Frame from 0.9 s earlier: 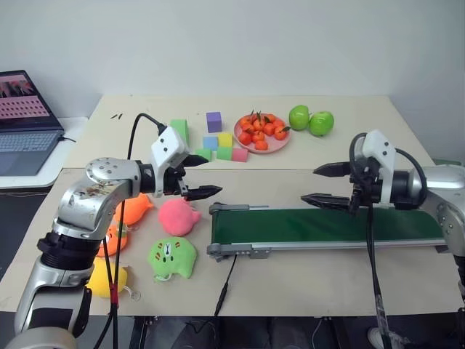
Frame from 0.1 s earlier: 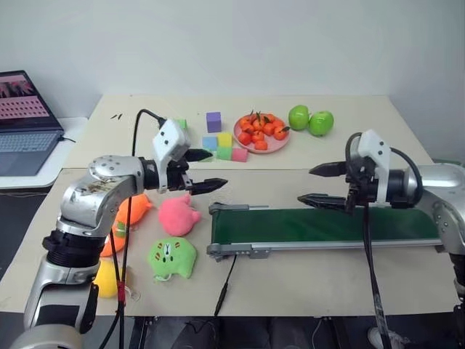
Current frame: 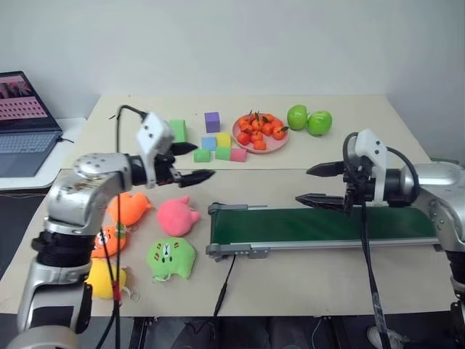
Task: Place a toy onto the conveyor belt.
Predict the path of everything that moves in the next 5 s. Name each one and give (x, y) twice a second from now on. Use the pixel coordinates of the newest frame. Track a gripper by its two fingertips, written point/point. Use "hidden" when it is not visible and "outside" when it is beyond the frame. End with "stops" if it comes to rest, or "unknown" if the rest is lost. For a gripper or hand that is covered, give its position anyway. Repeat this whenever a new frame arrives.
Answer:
yellow plush toy: (102, 278) (95, 283) (93, 284) (87, 288) (85, 291) (83, 293) (82, 293) (82, 294) (93, 279) (119, 242) (146, 206)
pink plush toy: (177, 216) (172, 218) (170, 219) (164, 221) (162, 223) (160, 224) (159, 224) (157, 225) (157, 224) (156, 221) (155, 218)
orange carrot plush toy: (105, 241) (98, 245) (95, 247) (90, 251) (87, 253) (85, 255) (84, 255) (83, 256) (83, 257) (86, 258) (89, 259)
left gripper: (198, 147)/(215, 172) (126, 166)/(153, 180) (49, 209)/(84, 216) (41, 252)/(74, 262) outside outside outside (64, 304)/(74, 297) (78, 287)/(87, 281) (108, 248)/(116, 244) (139, 210)/(145, 207)
right gripper: (306, 172)/(295, 198) (274, 160)/(271, 187) (257, 167)/(262, 194) (250, 177)/(257, 204) (242, 182)/(250, 209) (240, 184)/(248, 211) (246, 182)/(255, 210) (252, 180)/(261, 208) (256, 181)/(264, 209) (257, 183)/(265, 211) (258, 184)/(266, 212)

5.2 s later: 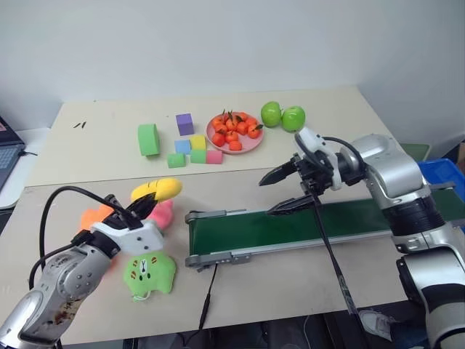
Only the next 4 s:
yellow plush toy: (156, 191) (179, 193) (202, 196) (225, 223) (244, 230) (294, 223) (340, 218) (380, 213) (416, 209)
left gripper: (151, 194)/(157, 193) (174, 196)/(179, 196) (196, 200)/(201, 200) (217, 224)/(222, 227) (219, 219)/(215, 242) (175, 145)/(195, 185) (153, 106)/(181, 122) (153, 109)/(179, 124) (169, 122)/(191, 145)
right gripper: (259, 185)/(266, 213) (263, 184)/(269, 212) (269, 183)/(272, 212) (274, 182)/(275, 210) (275, 181)/(275, 209) (278, 181)/(279, 208) (306, 178)/(302, 205) (314, 175)/(308, 203) (308, 169)/(303, 197)

